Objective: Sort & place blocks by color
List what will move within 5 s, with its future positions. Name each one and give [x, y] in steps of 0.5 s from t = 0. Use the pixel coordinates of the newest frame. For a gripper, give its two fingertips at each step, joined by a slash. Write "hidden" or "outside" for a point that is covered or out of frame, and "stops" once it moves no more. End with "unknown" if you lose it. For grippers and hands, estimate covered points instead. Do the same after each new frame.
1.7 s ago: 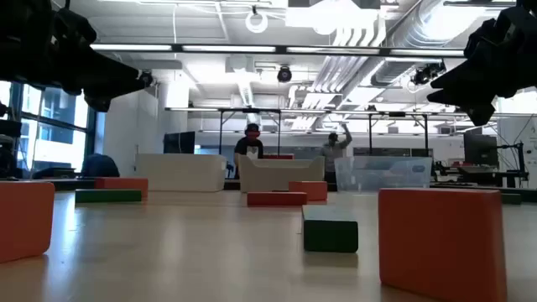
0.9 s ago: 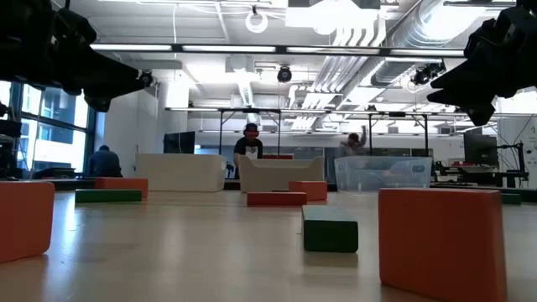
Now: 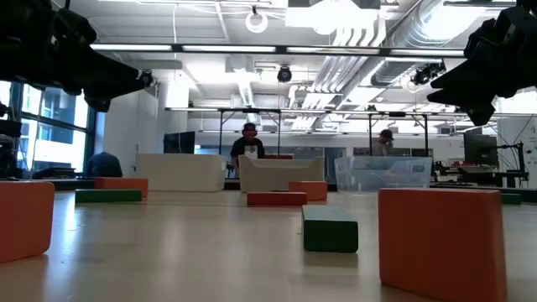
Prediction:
robot's left gripper: [148, 86]/[143, 77] [148, 86]/[143, 77] [148, 86]/[143, 77] [148, 86]/[143, 77] [148, 86]/[143, 77] [148, 82]/[144, 69] [148, 47]/[143, 30] [147, 31]/[143, 15] [138, 45]/[138, 31] [145, 66]/[148, 54] [138, 105]/[144, 94]

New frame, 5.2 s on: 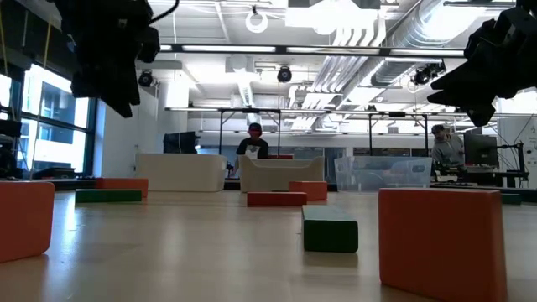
flat green block: [108, 195] [108, 195] [108, 195] [108, 195] [108, 195] [115, 188] [154, 152] [193, 116] [204, 108] [196, 118] [192, 140]
robot's left gripper: [135, 119]/[142, 109] [127, 150]/[135, 144] [119, 172]/[127, 170] [113, 185]/[120, 186] [106, 199]/[112, 202] [110, 197]/[112, 198] [175, 145]/[177, 143] [205, 109]/[207, 107] [211, 103]/[213, 101] [192, 111]/[196, 111] [187, 141]/[192, 141]

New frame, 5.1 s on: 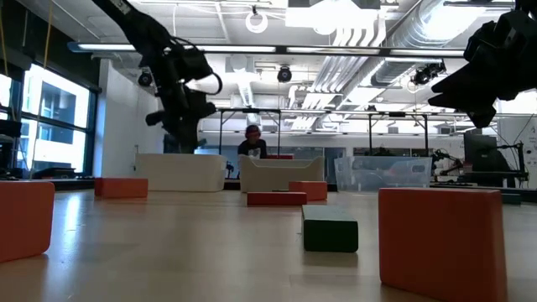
robot's left gripper: [187, 147]/[192, 147] [185, 166]/[189, 166] [184, 169]/[189, 170] [182, 169]/[190, 170] [193, 156]/[200, 155] [208, 118]/[215, 117] [214, 87]/[220, 85] [207, 70]/[213, 68] [202, 71]/[206, 69] stops
robot's right gripper: [430, 94]/[428, 105] [430, 94]/[428, 105] [430, 94]/[428, 105] [431, 95]/[428, 104] [430, 95]/[427, 104] [424, 87]/[424, 100] [419, 31]/[417, 45] outside [415, 31]/[421, 39] [413, 83]/[422, 88] [412, 117]/[420, 120]

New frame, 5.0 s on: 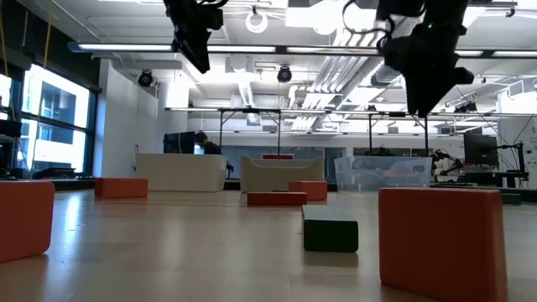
flat red block: hidden hidden hidden hidden hidden hidden [409, 179] [393, 166] [373, 150] [368, 148] [381, 165]
robot's right gripper: [412, 117]/[420, 120] [413, 157]/[429, 155] [425, 183]/[439, 179] [427, 194]/[440, 189] [422, 201]/[435, 198] [427, 202]/[432, 200] [412, 186]/[418, 185] [362, 150]/[367, 150] [355, 132]/[358, 130] [368, 153]/[370, 150] [376, 169]/[379, 168]

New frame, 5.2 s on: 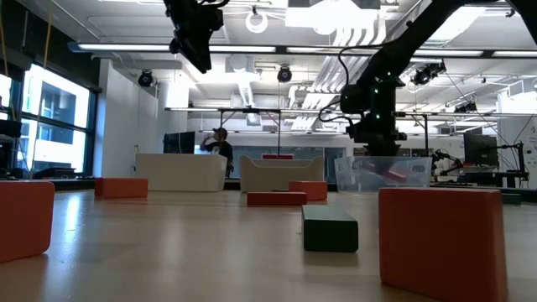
flat red block: [386, 172] [387, 172] [387, 176] [386, 181] [386, 186] stops
robot's left gripper: [203, 71]/[207, 68] [203, 71]/[207, 68] [203, 71]/[207, 68] [203, 71]/[207, 68] [198, 73]/[205, 69] [196, 72]/[206, 66] [179, 95]/[188, 90] [132, 123]/[138, 122] [112, 144]/[115, 144] [117, 161]/[123, 161] [118, 174]/[124, 175]
robot's right gripper: [380, 174]/[384, 173] [382, 175]/[385, 174] [382, 175]/[388, 174] [383, 175]/[389, 174] [380, 169]/[386, 169] [373, 134]/[380, 134] [365, 115]/[372, 117] [356, 111]/[363, 114] [349, 107]/[357, 112] stops

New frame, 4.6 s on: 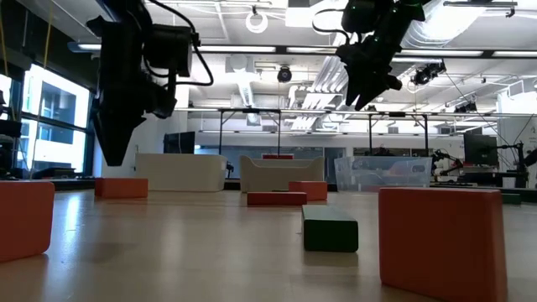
orange block: [125, 188] [125, 188] [125, 188] [124, 188] [124, 188] [146, 164] [195, 112] [232, 71] [249, 52] [255, 44] [265, 25]
robot's left gripper: [116, 165]/[122, 165] [119, 173]/[125, 176] [120, 174]/[126, 175] [115, 185]/[121, 188] [117, 186]/[120, 188] [133, 171]/[136, 171] [196, 112]/[199, 106] [235, 73]/[238, 64] [247, 61]/[248, 53] [250, 57]/[251, 49] [263, 36]/[263, 28]
robot's right gripper: [348, 107]/[356, 111] [348, 107]/[356, 111] [348, 107]/[356, 111] [348, 107]/[356, 111] [349, 107]/[357, 111] [343, 103]/[351, 109] [321, 84]/[327, 93] [295, 38]/[297, 55] [288, 8]/[284, 28] outside/[276, 18] outside/[274, 17]

